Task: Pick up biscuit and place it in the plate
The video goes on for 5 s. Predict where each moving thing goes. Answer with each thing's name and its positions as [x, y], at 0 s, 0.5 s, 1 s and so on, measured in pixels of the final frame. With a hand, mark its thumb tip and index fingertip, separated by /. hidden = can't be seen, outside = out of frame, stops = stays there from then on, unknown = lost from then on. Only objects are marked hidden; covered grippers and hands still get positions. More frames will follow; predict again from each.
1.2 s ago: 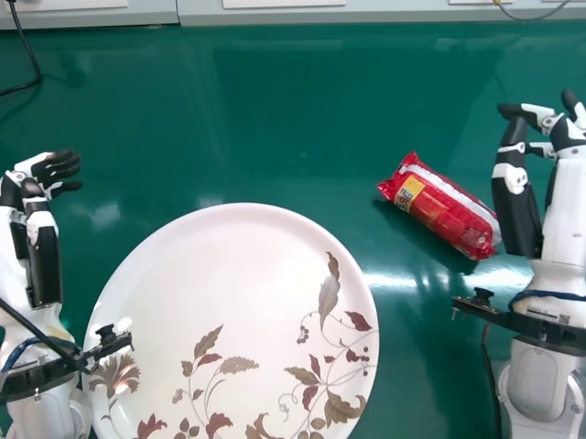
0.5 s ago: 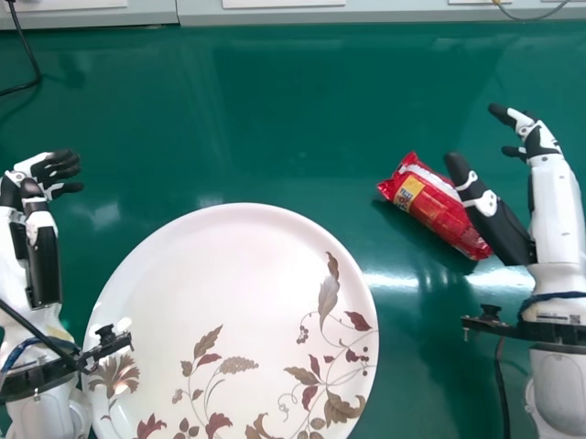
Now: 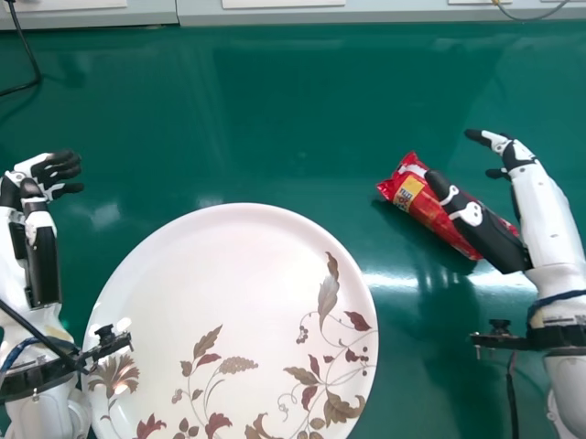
red biscuit packet: [441, 206] [441, 206] [441, 205] [441, 204] [439, 203] [439, 198] [439, 178] [437, 149] [399, 144] [311, 193] [255, 256]
right robot hand: [429, 174]/[466, 133] [414, 201]/[452, 163] [412, 216]/[450, 177] [418, 224]/[457, 182] [414, 230]/[454, 185] [416, 204]/[451, 182] [421, 170]/[455, 162] [421, 144]/[460, 133] [386, 152]/[426, 132] [303, 217]/[337, 185] [247, 276]/[274, 240]

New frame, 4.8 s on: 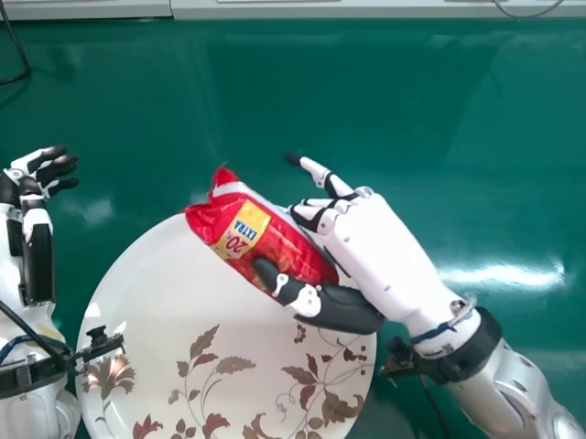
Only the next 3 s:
red biscuit packet: [264, 240] [241, 281] [233, 307] [228, 310] stops
left robot hand: [27, 179]/[65, 149] [27, 179]/[67, 149] [27, 179]/[65, 150] [27, 180]/[66, 151] [21, 185]/[59, 155] [13, 193]/[51, 161] [21, 196]/[59, 165]
right robot hand: [257, 262]/[286, 226] [233, 296]/[256, 262] [230, 331]/[219, 259] [276, 256]/[278, 187] [381, 176]/[374, 142] [423, 167]/[409, 141] [450, 157]/[428, 136]

